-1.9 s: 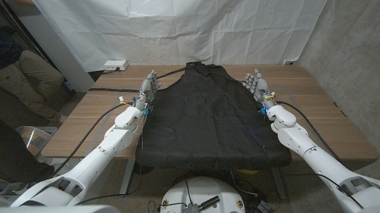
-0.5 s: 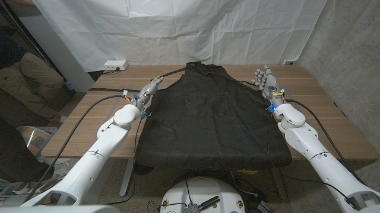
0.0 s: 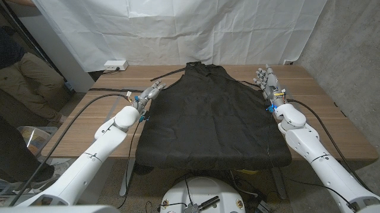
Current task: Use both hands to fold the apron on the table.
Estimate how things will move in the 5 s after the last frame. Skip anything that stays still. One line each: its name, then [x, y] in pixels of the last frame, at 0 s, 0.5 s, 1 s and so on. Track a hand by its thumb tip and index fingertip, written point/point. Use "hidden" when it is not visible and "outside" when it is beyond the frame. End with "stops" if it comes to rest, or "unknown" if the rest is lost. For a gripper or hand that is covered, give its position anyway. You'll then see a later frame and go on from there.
left robot hand: [165, 84]/[160, 80] [168, 91]/[163, 88] [167, 98]/[164, 93] [167, 104]/[164, 98] [168, 108]/[165, 102] stops
right robot hand: [267, 64]/[259, 69] [268, 66]/[261, 70] [270, 67]/[263, 70] [276, 68]/[268, 72] [277, 72]/[270, 77] [272, 79]/[267, 84] [262, 84]/[262, 90] [260, 89]/[263, 93] [260, 90]/[264, 94] stops

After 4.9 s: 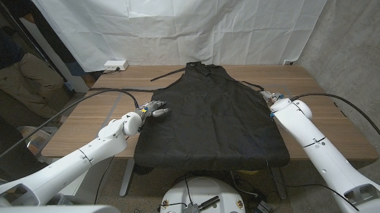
right robot hand: [261, 92]/[264, 96] [260, 92]/[264, 97] [260, 91]/[263, 97] [258, 91]/[261, 97] [253, 93]/[258, 97] [249, 96]/[255, 99] [247, 100]/[253, 101] [248, 104]/[252, 103] [246, 101]/[250, 101] [242, 95]/[248, 95] [237, 89]/[242, 90]

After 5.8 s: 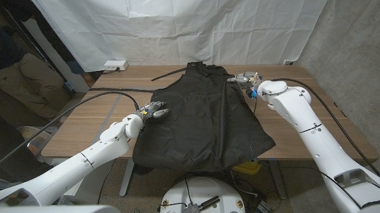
black apron: [201, 120] [197, 120] [193, 120] [189, 120] [185, 120] [182, 119] [179, 119] [176, 118] [175, 119] stops
right robot hand: [227, 80]/[233, 81] [218, 78]/[224, 79] [208, 76]/[215, 75] [199, 73]/[205, 72] [190, 70]/[196, 69] [180, 69]/[187, 67] [174, 68]/[181, 66] [169, 68]/[175, 65] [163, 70]/[170, 67] [158, 74]/[164, 70] [154, 79]/[159, 74]

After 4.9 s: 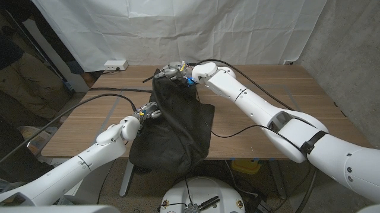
left robot hand: [164, 110]/[161, 103] [163, 110]/[160, 102] [162, 105]/[159, 96] [154, 91]/[147, 84] [147, 79]/[138, 72] [143, 69]/[134, 60] [140, 60]/[131, 47] [143, 59]/[135, 46] [146, 59]/[138, 46] [149, 58]/[142, 46] [150, 58]/[144, 46]
right robot hand: [154, 77]/[160, 73] [155, 85]/[158, 79] [154, 90]/[157, 83] [153, 90]/[155, 84] [151, 90]/[154, 85] [147, 88]/[150, 85] [142, 86]/[145, 85] [145, 82]/[147, 88] [148, 78]/[148, 91] [164, 77]/[165, 84] [163, 72]/[167, 76]

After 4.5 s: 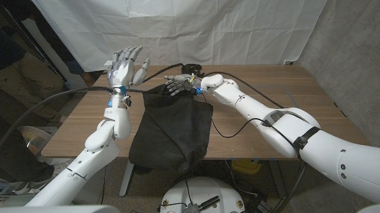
left robot hand: [149, 58]/[142, 46] [150, 58]/[144, 46] [151, 57]/[145, 46] [141, 57]/[135, 50] [132, 57]/[128, 53] [129, 57]/[126, 54] [129, 55]/[127, 53] [130, 54]/[127, 52] [131, 53]/[127, 51] [132, 52]/[128, 51] [134, 50]/[131, 49]
right robot hand: [164, 77]/[165, 84] [163, 72]/[167, 76] [171, 78]/[177, 80] [180, 84]/[187, 83] [189, 90]/[196, 88] [195, 97]/[201, 94] [199, 103]/[203, 100] [201, 104]/[204, 102] [201, 106]/[204, 103] [200, 104]/[203, 103] [196, 100]/[200, 99]

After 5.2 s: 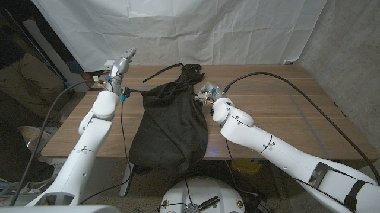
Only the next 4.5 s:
black apron: [170, 122] [169, 123] [168, 123] [167, 123] [167, 123] [166, 122] [164, 122] stops
left robot hand: [135, 49]/[132, 49] [138, 45]/[135, 45] [140, 42]/[137, 41] [141, 38]/[137, 38] [141, 35]/[138, 35] [142, 34]/[138, 34] [142, 32]/[138, 32] [141, 30]/[137, 31] [141, 29]/[137, 29] [140, 27]/[136, 27]
right robot hand: [194, 98]/[198, 97] [185, 99]/[189, 96] [173, 99]/[179, 96] [164, 101]/[170, 98] [154, 104]/[160, 100] [143, 104]/[149, 99] [133, 106]/[139, 102] [128, 108]/[135, 104] [131, 108]/[137, 105] [136, 115]/[140, 113]

